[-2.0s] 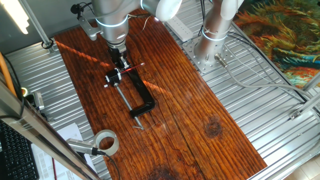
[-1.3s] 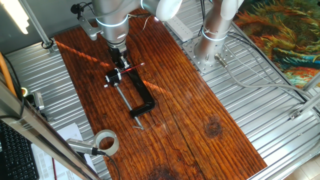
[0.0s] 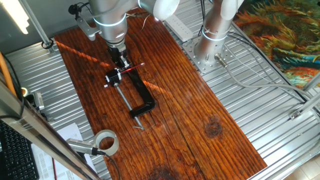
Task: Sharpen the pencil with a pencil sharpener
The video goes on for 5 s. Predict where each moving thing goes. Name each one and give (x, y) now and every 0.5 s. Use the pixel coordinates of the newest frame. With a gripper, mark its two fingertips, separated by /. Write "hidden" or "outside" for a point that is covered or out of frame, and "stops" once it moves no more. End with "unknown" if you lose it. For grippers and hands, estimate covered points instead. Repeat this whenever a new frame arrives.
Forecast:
gripper: (121, 69)/(121, 69) (121, 69)/(121, 69) (115, 70)/(115, 70) (107, 75)/(107, 75) (104, 77)/(104, 77) (104, 77)/(104, 77) (103, 77)/(103, 77) (103, 77)/(103, 77) (103, 76)/(103, 76) (101, 76)/(101, 76) (101, 79)/(101, 79)

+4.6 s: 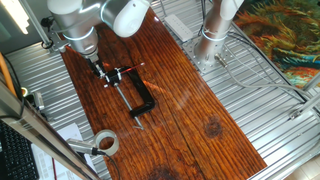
gripper: (101, 77)/(101, 77) (101, 79)/(101, 79) (100, 80)/(100, 80) (99, 82)/(99, 82) (100, 85)/(99, 83) (101, 85)/(99, 82) (100, 86)/(99, 83) (101, 87)/(99, 85) (102, 87)/(101, 84) stops

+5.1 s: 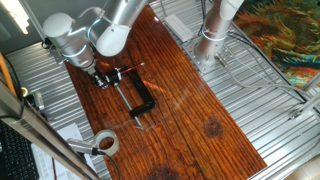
gripper: (105, 87)/(103, 84) (104, 88)/(103, 85) (105, 88)/(103, 85) (105, 88)/(104, 85) (105, 88)/(104, 85) (105, 87)/(105, 86) (105, 86)/(104, 85) (104, 85)/(104, 84) (104, 84)/(103, 83) (103, 83)/(103, 82) (103, 79)/(102, 78)

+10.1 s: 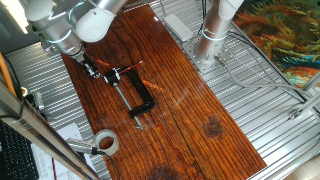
gripper: (98, 76)/(97, 75) (98, 77)/(97, 76) (98, 78)/(97, 76) (98, 79)/(97, 78) (99, 81)/(98, 80) (100, 82)/(99, 81) (102, 85)/(101, 84) (104, 87)/(104, 86) stops

